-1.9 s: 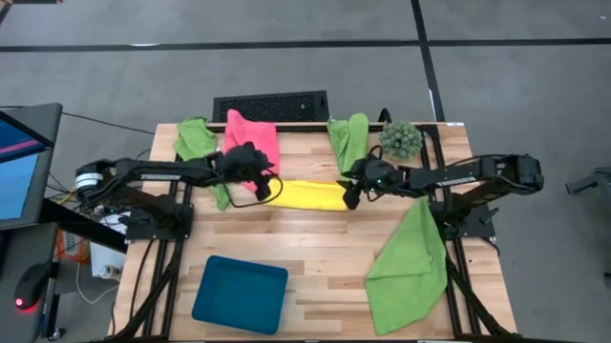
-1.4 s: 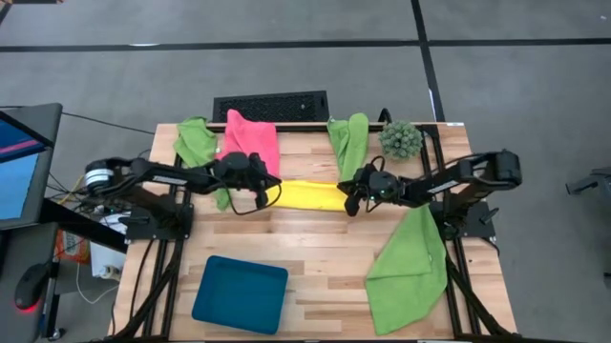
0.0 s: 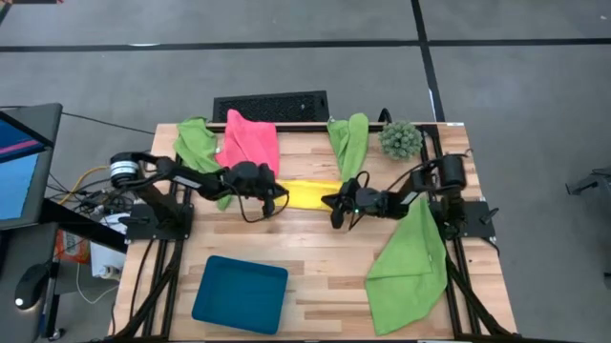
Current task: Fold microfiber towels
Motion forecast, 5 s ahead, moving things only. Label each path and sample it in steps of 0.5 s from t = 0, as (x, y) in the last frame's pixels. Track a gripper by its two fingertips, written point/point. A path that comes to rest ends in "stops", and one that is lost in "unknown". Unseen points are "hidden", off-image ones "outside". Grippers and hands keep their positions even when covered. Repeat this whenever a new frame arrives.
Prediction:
robot's left gripper: (289, 194)/(289, 194) (289, 201)/(289, 201) (297, 184)/(297, 184) (291, 204)/(291, 204) (287, 198)/(288, 204) (281, 172)/(286, 182) (286, 191)/(289, 199) (287, 192)/(289, 200) (288, 184)/(290, 194) (301, 183)/(304, 193) (303, 190)/(308, 200)
robot's right gripper: (322, 200)/(323, 198) (323, 200)/(324, 197) (306, 186)/(308, 184) (305, 192)/(307, 189) (305, 193)/(307, 191) (305, 193)/(307, 191) (305, 193)/(307, 191) (303, 202)/(304, 199) (306, 213)/(307, 211) (305, 207)/(307, 205) (329, 193)/(330, 193)

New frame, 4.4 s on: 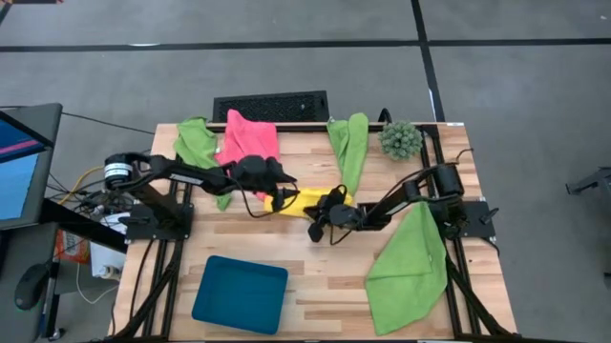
robot's left gripper: (297, 181)/(300, 191) (302, 190)/(307, 200) (301, 191)/(307, 200) (306, 179)/(311, 188) (304, 190)/(309, 199) (307, 197)/(311, 205) (308, 197)/(312, 207) (310, 198)/(313, 205) (307, 200)/(309, 205) (306, 201)/(306, 201) (307, 200)/(307, 200)
robot's right gripper: (304, 209)/(305, 207) (326, 193)/(326, 193) (331, 197)/(332, 196) (338, 189)/(340, 187) (344, 208)/(355, 207) (343, 209)/(354, 210) (346, 211)/(353, 211) (348, 212)/(349, 212) (348, 213)/(349, 213) (344, 211)/(344, 211) (323, 195)/(323, 195)

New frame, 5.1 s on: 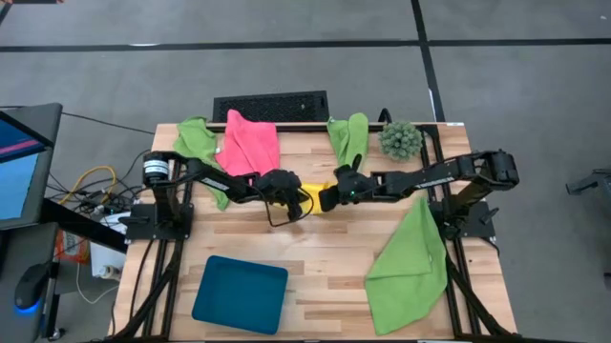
yellow microfiber towel: (303, 197) (302, 197) (298, 196) (293, 195) (291, 195) stops
robot's left gripper: (309, 198)/(309, 198) (293, 192)/(293, 192) (282, 196)/(282, 196) (290, 197)/(290, 197) (276, 190)/(276, 190) (263, 196)/(263, 196) (269, 199)/(269, 199) stops
robot's right gripper: (321, 194)/(322, 194) (320, 194)/(320, 194) (310, 193)/(310, 193) (294, 191)/(294, 191) (295, 191)/(295, 190) (293, 189)/(293, 188) (282, 195)/(282, 195) (271, 199)/(272, 198) (268, 198)/(271, 192) (290, 175)/(291, 163) (292, 189)/(293, 179)

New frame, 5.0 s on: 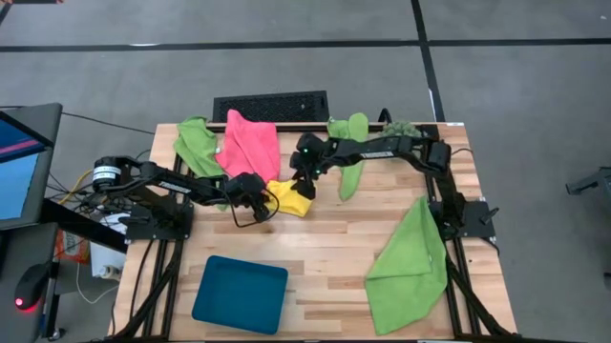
robot's left gripper: (271, 198)/(271, 198) (271, 198)/(271, 198) (271, 198)/(271, 198) (272, 198)/(272, 198) (270, 201)/(270, 201) (260, 191)/(260, 191) (277, 193)/(277, 193) (280, 201)/(280, 201) (275, 204)/(275, 204) (280, 198)/(280, 198) (284, 193)/(284, 193)
robot's right gripper: (292, 189)/(293, 179) (293, 188)/(295, 178) (292, 187)/(293, 183) (281, 187)/(281, 187) (280, 195)/(280, 192) (275, 194)/(275, 191) (280, 180)/(280, 177) (285, 194)/(285, 193) (291, 202)/(291, 201) (286, 204)/(286, 203) (285, 205)/(286, 204)

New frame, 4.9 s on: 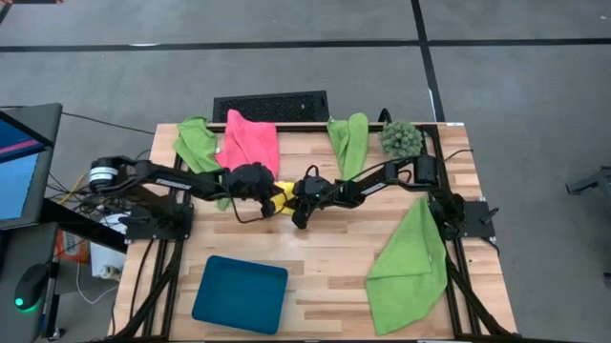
yellow microfiber towel: (285, 197) (285, 198) (285, 198) (284, 198) (286, 197) (286, 197) (286, 197) (286, 197) (285, 198) (272, 205) (229, 233)
robot's left gripper: (284, 191)/(284, 191) (274, 183)/(274, 183) (277, 175)/(277, 175) (282, 201)/(282, 201) (282, 201)/(282, 201) (282, 201)/(282, 201) (282, 200)/(282, 200) (282, 200)/(282, 200) (278, 195)/(278, 195) (228, 198)/(228, 198) (206, 198)/(206, 198)
robot's right gripper: (285, 205)/(286, 204) (286, 205)/(286, 204) (285, 186)/(286, 186) (288, 187)/(288, 186) (287, 210)/(287, 210) (293, 213)/(294, 213) (310, 203)/(319, 199) (294, 201)/(304, 200) (297, 201)/(298, 201) (281, 207)/(281, 207) (232, 233)/(233, 233)

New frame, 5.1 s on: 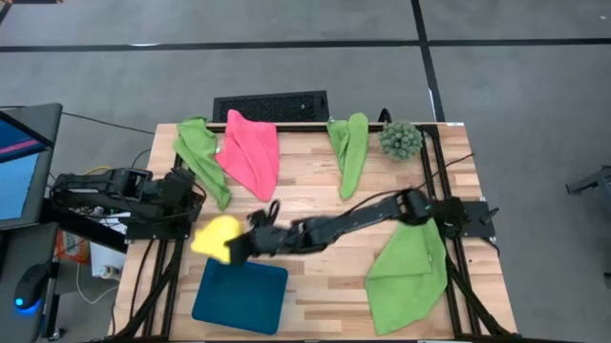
yellow microfiber towel: (219, 239) (234, 283) (221, 274) (231, 293) (239, 293) (249, 293) (258, 293) stops
teal plastic tray: (241, 294) (241, 294) (241, 294) (241, 294) (250, 293) stops
robot's left gripper: (205, 198)/(205, 198) (205, 199)/(205, 199) (206, 199)/(206, 199) (206, 197)/(206, 197) (206, 197)/(206, 197) (206, 198)/(206, 198) (206, 198)/(206, 198) (210, 200)/(212, 203) (238, 190)/(240, 193) (269, 173)/(272, 178) (277, 166)/(281, 172)
robot's right gripper: (225, 246)/(226, 246) (242, 288)/(243, 288) (226, 279)/(227, 279) (234, 298)/(236, 297) (246, 301)/(249, 299) (260, 296)/(266, 292) (271, 298)/(278, 293) (294, 288)/(302, 282) (326, 218)/(335, 212) (366, 182)/(376, 174) (350, 197)/(356, 184)

